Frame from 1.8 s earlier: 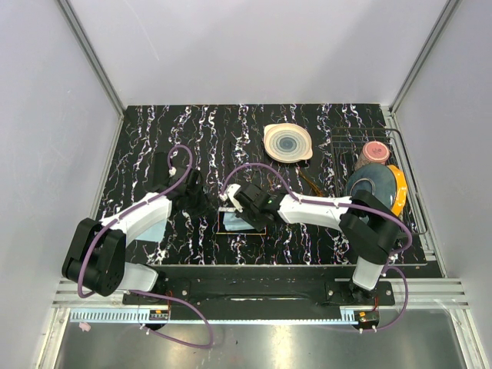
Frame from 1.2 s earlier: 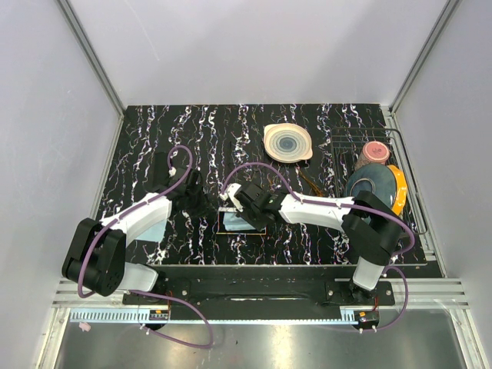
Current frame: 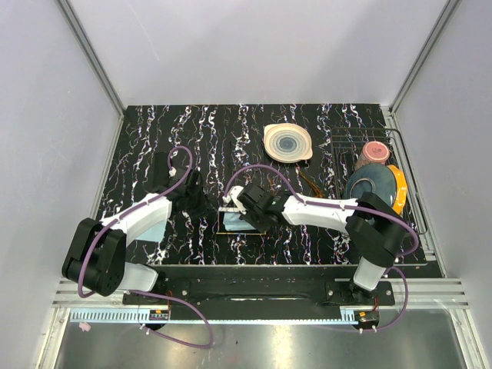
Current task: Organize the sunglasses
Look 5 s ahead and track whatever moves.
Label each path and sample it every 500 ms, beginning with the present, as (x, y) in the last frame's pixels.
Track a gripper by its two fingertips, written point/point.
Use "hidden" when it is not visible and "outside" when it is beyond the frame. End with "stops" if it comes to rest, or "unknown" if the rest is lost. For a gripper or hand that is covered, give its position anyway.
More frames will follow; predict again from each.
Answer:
open black glasses case with white flap: (242, 221) (242, 221) (242, 221) (242, 221) (242, 221) (245, 227) (245, 237) (245, 238) (245, 238) (247, 232) (249, 226)
folded light blue cloth: (243, 221) (243, 221) (243, 221) (244, 221) (244, 221) (247, 226) (246, 236) (246, 237) (246, 237) (247, 231) (248, 225)
left gripper: (213, 214)/(218, 210) (213, 214)/(218, 210) (213, 214)/(218, 210) (214, 211)/(221, 205) (211, 207)/(222, 203) (210, 218)/(223, 215) (209, 234)/(222, 231) (214, 236)/(225, 232) (230, 233)/(239, 229) (232, 229)/(241, 225) (233, 225)/(241, 220)
right gripper: (261, 232)/(265, 228) (260, 230)/(265, 226) (258, 229)/(262, 226) (252, 231)/(258, 227) (257, 220)/(262, 218) (263, 215)/(269, 213) (259, 213)/(265, 211) (247, 190)/(254, 188) (262, 201)/(270, 199) (261, 204)/(268, 203) (256, 206)/(263, 205)

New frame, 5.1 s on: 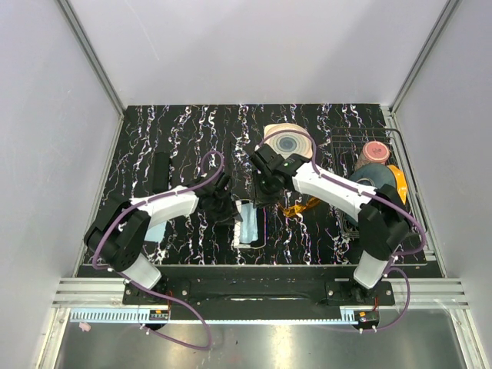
right gripper: (255, 206)/(262, 206) (251, 216)/(258, 216) (250, 224)/(256, 223) (251, 226)/(258, 225) (251, 225)/(258, 224) (250, 223)/(257, 222) (250, 221)/(257, 221) (249, 220)/(256, 220) (250, 220)/(257, 220) (252, 220)/(259, 220) (253, 224)/(260, 223)

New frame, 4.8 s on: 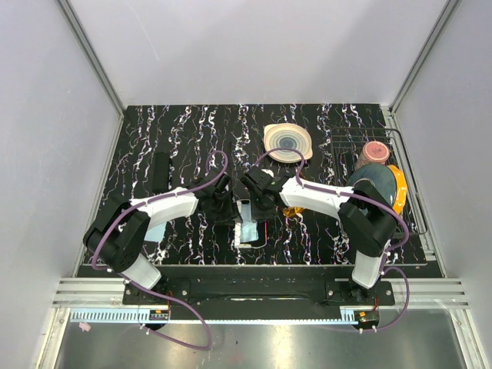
left gripper: (235, 223)/(242, 221) (235, 223)/(242, 221) (235, 223)/(242, 221) (235, 223)/(242, 221) (235, 223)/(242, 221) (235, 223)/(242, 221) (232, 221)/(238, 218) (229, 221)/(236, 218) (235, 226)/(241, 222) (242, 233)/(246, 226) (248, 238)/(251, 229)
right gripper: (253, 221)/(260, 220) (253, 228)/(260, 227) (252, 234)/(258, 233) (253, 235)/(259, 233) (255, 235)/(261, 234) (255, 233)/(261, 232) (252, 215)/(258, 214) (243, 218)/(249, 216) (243, 214)/(249, 213) (244, 211)/(250, 210) (245, 207)/(251, 207)

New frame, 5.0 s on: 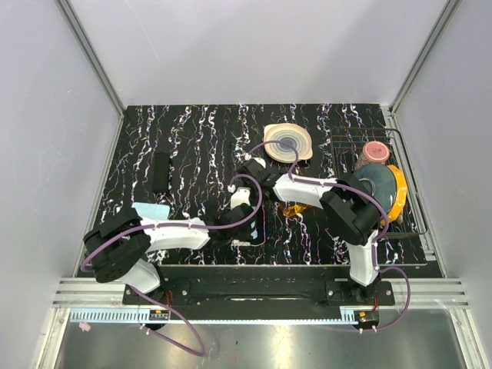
orange sunglasses: (299, 198) (299, 198) (299, 198) (299, 198) (299, 198) (299, 198) (299, 198) (297, 197) (291, 193) (294, 177) (284, 153)
left gripper: (248, 238)/(251, 229) (245, 232)/(247, 221) (232, 222)/(234, 206) (225, 220)/(227, 202) (225, 217)/(226, 199) (227, 204)/(228, 188) (225, 201)/(226, 185) (222, 199)/(222, 183) (217, 197)/(217, 180) (212, 181)/(212, 164) (218, 162)/(221, 151)
right gripper: (245, 208)/(251, 207) (245, 205)/(252, 204) (245, 203)/(252, 203) (244, 208)/(250, 207) (245, 200)/(251, 199) (279, 175)/(291, 175) (296, 177)/(309, 176) (303, 183)/(314, 182) (308, 185)/(311, 184) (312, 167)/(316, 167) (304, 136)/(307, 134)

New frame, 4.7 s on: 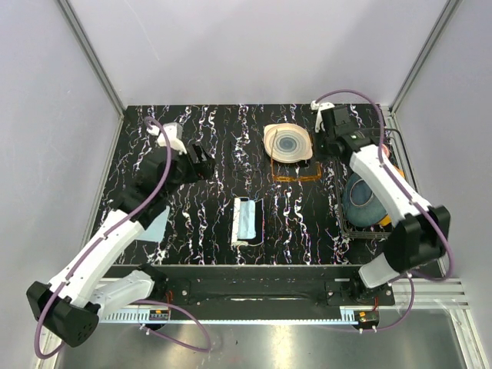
orange sunglasses: (294, 167) (278, 143) (258, 149) (251, 152) stops
left gripper: (210, 173)/(211, 157) (224, 155)/(228, 148) (238, 161)/(241, 144) (240, 160)/(242, 144) (235, 151)/(238, 142) (236, 149)/(239, 144) (243, 155)/(244, 150) (244, 157)/(244, 152) stops
right gripper: (314, 155)/(318, 155) (297, 122)/(299, 119) (268, 118)/(269, 115) (255, 118)/(256, 114) (253, 117)/(254, 114) (251, 117)/(251, 114) (247, 116)/(248, 113) (246, 116)/(247, 113) (245, 118)/(246, 115) stops

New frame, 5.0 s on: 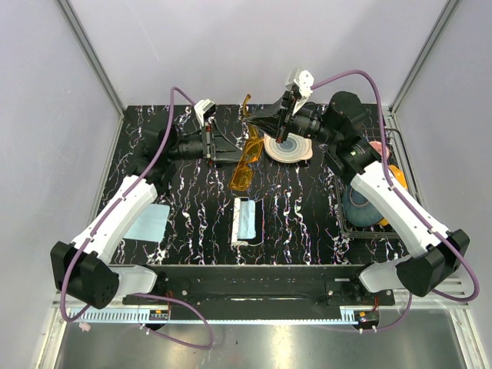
orange sunglasses: (248, 155) (251, 155) (247, 156) (244, 159) (243, 167) (242, 169) (244, 188) (244, 208) (242, 216) (241, 221) (241, 223)
left gripper: (242, 161)/(242, 151) (247, 161)/(246, 156) (244, 162)/(243, 157) (240, 164)/(239, 160) (238, 169)/(238, 165) (239, 169)/(238, 166) (241, 188)/(242, 185) (239, 207)/(243, 205) (238, 213)/(243, 210) (237, 216)/(243, 214) (235, 215)/(246, 214)
right gripper: (244, 121)/(244, 118) (245, 118)/(246, 115) (254, 113)/(255, 110) (255, 106)/(256, 103) (240, 137)/(241, 134) (245, 143)/(245, 140) (268, 154)/(269, 150) (292, 170)/(293, 166) (293, 174)/(294, 170) stops

